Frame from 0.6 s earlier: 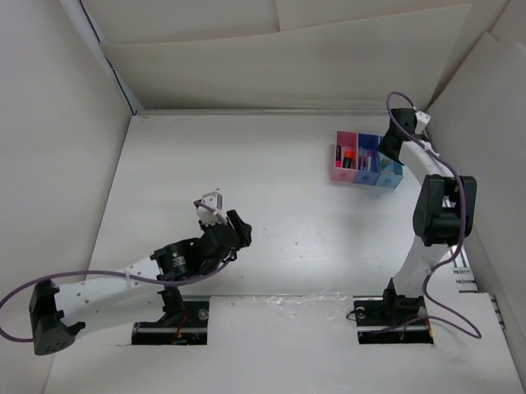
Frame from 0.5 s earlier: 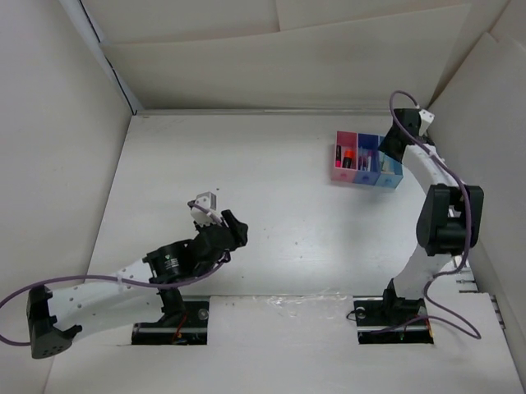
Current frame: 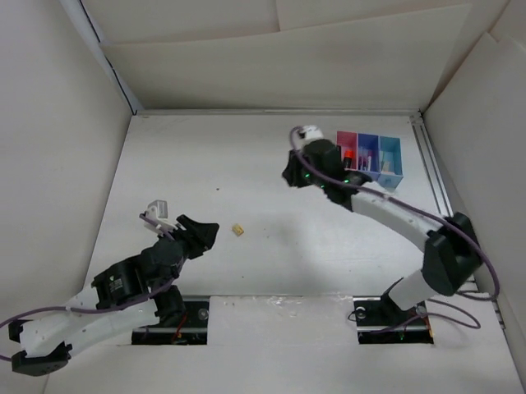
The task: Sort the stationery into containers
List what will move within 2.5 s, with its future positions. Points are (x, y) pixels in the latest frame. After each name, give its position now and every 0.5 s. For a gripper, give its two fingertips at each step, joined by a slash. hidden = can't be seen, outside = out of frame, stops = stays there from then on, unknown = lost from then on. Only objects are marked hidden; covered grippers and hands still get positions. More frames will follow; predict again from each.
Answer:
left gripper: (181, 218)/(218, 227) (157, 217)/(203, 222) (150, 217)/(197, 220) (181, 212)/(222, 221) (235, 216)/(263, 235) (228, 217)/(261, 236)
right gripper: (284, 175)/(292, 185) (232, 220)/(245, 242) (236, 225)/(243, 237) (272, 188)/(276, 197) (374, 140)/(381, 149) (385, 149)/(393, 157)

